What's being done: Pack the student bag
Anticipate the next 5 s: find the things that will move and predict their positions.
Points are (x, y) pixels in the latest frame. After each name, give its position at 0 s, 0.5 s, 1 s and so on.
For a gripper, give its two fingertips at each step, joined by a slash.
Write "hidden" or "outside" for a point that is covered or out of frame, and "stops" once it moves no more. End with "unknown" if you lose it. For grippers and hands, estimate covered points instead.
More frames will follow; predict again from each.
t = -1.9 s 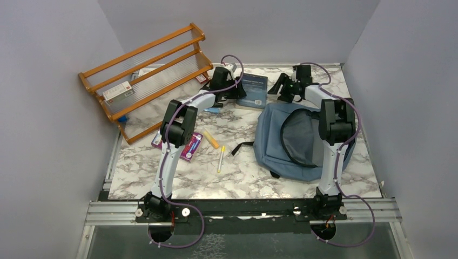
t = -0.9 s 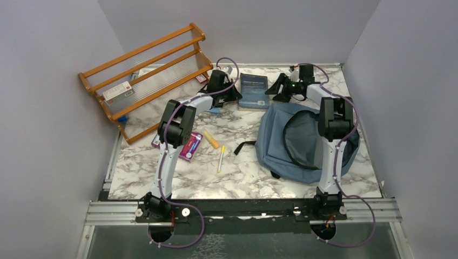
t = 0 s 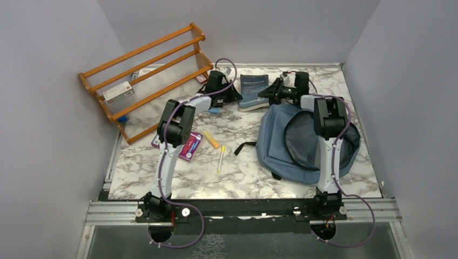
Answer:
dark blue book: (254, 92) (255, 87) (268, 70) (267, 96) (263, 123) (254, 137) (244, 145) (240, 145) (241, 139) (245, 131) (249, 125)
robot's left gripper: (241, 100)/(241, 100) (239, 102)/(246, 101) (228, 92)/(240, 92) (209, 97)/(224, 105) (212, 99)/(224, 118) (224, 105)/(230, 124) (233, 123)/(233, 139) (235, 134)/(234, 137) (234, 129)/(234, 132) (233, 120)/(233, 123) (233, 115)/(233, 118)
robot's right gripper: (257, 95)/(258, 99) (259, 94)/(260, 96) (272, 75)/(274, 75) (276, 109)/(277, 108) (277, 139)/(277, 137) (264, 150)/(264, 148) (261, 151)/(260, 148) (257, 152)/(257, 149) (264, 150)/(268, 136) (261, 139)/(266, 127) (256, 133)/(256, 128)

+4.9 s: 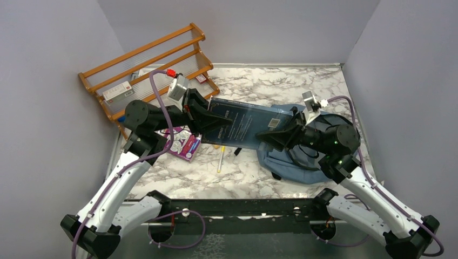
dark blue book: (248, 125) (250, 126) (267, 110) (307, 94) (329, 86) (325, 90) (321, 104) (320, 112) (321, 119) (332, 122) (339, 125)
blue backpack: (305, 143) (305, 143) (305, 143) (305, 143) (306, 143) (306, 143) (298, 140) (287, 134) (276, 128) stops
robot's left gripper: (232, 116)/(232, 119) (234, 104)/(235, 117) (223, 92)/(236, 105) (226, 109)/(243, 114) (256, 118)/(275, 125) (251, 123)/(267, 129) (256, 130)/(258, 131) (246, 109)/(247, 109) (235, 101)/(240, 105) (254, 103)/(264, 108) (273, 122)/(285, 132)
robot's right gripper: (257, 134)/(257, 127) (259, 134)/(260, 131) (268, 120)/(270, 119) (293, 104)/(297, 105) (333, 91)/(336, 93) (328, 93)/(331, 94) (320, 109)/(323, 109) (316, 122)/(319, 123) (321, 124)/(324, 125) (329, 131)/(332, 133) (338, 133)/(341, 134)

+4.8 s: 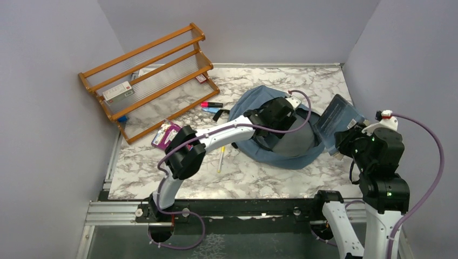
dark blue book: (339, 124) (339, 128) (339, 129) (332, 129) (324, 130) (306, 127) (295, 128) (289, 124) (283, 120) (273, 118) (268, 117)
robot's left gripper: (271, 121)/(283, 130) (277, 119)/(289, 132) (276, 122)/(282, 129) (277, 122)/(277, 122) (276, 106)/(276, 106) (277, 106)/(277, 106) (278, 107)/(278, 107) (278, 106)/(278, 106) stops
robot's right gripper: (337, 132)/(341, 134) (337, 136)/(341, 137) (336, 137)/(340, 138) (333, 139)/(337, 140) (323, 137)/(326, 138) (307, 129)/(308, 132) (296, 130)/(298, 132) (289, 122)/(290, 125) (284, 118)/(285, 121) (273, 116)/(274, 119) (266, 114)/(267, 116)

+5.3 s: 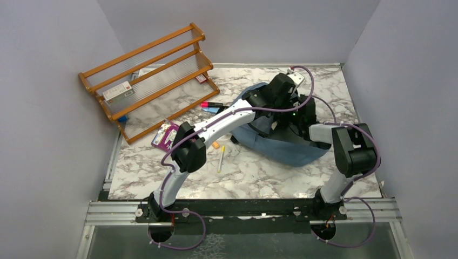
robot's left gripper: (280, 103)/(280, 103) (279, 101)/(279, 101) (279, 103)/(279, 103) (278, 108)/(280, 109) (273, 114)/(281, 120) (267, 108)/(280, 117) (209, 118)/(228, 121) (173, 139)/(190, 130) (160, 150)/(172, 135) stops
robot's right gripper: (265, 112)/(268, 116) (269, 108)/(278, 118) (282, 106)/(296, 114) (292, 104)/(309, 111) (292, 115)/(309, 120) (295, 135)/(310, 141) (285, 141)/(298, 144) (270, 135)/(279, 136) (212, 127)/(220, 124) (185, 127)/(193, 120) (185, 137)/(193, 130)

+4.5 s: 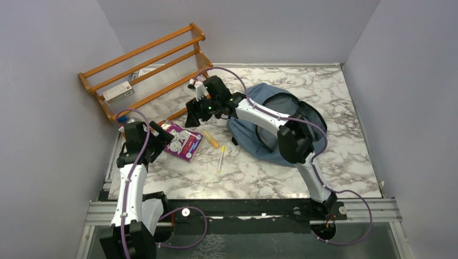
purple book: (177, 141) (177, 141) (177, 141) (181, 144) (186, 143) (192, 140) (193, 139) (195, 139) (191, 118) (198, 106) (224, 117)
robot's left gripper: (161, 150)/(173, 136) (163, 151)/(174, 136) (165, 153)/(176, 138) (166, 153)/(177, 139) (170, 155)/(180, 140) (176, 154)/(184, 140) (182, 148)/(187, 137) (189, 142)/(193, 135) (191, 132)/(193, 130) (182, 99)/(185, 99) (223, 115)/(226, 118)
robot's right gripper: (185, 127)/(193, 120) (185, 137)/(193, 131) (185, 140)/(191, 134) (191, 138)/(191, 138) (202, 139)/(202, 139) (208, 136)/(208, 136) (208, 136)/(208, 136) (209, 137)/(209, 137) (206, 132)/(211, 131) (221, 116)/(229, 108) (258, 134)/(268, 119)

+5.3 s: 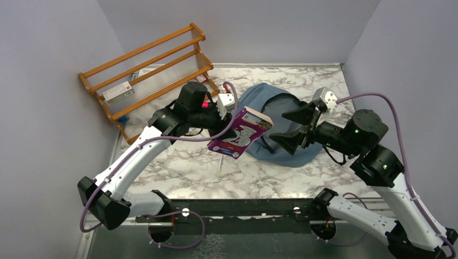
purple book: (240, 133) (248, 139) (250, 149) (250, 154) (248, 154) (248, 155) (252, 151) (263, 141) (282, 129) (307, 115) (318, 104)
robot's left gripper: (236, 131)/(237, 135) (241, 136)/(242, 141) (244, 147)/(244, 152) (244, 151)/(243, 156) (243, 151)/(243, 156) (244, 152)/(243, 157) (247, 150)/(246, 156) (238, 132)/(242, 158) (214, 113)/(233, 127) (224, 114)/(243, 125) (240, 105)/(257, 116)
robot's right gripper: (270, 134)/(280, 115) (264, 146)/(269, 123) (257, 147)/(259, 125) (261, 151)/(262, 130) (257, 153)/(256, 143) (257, 155)/(257, 149) (261, 154)/(261, 148) (267, 147)/(269, 142) (290, 122)/(294, 124) (314, 111)/(316, 116) (319, 92)/(323, 96)

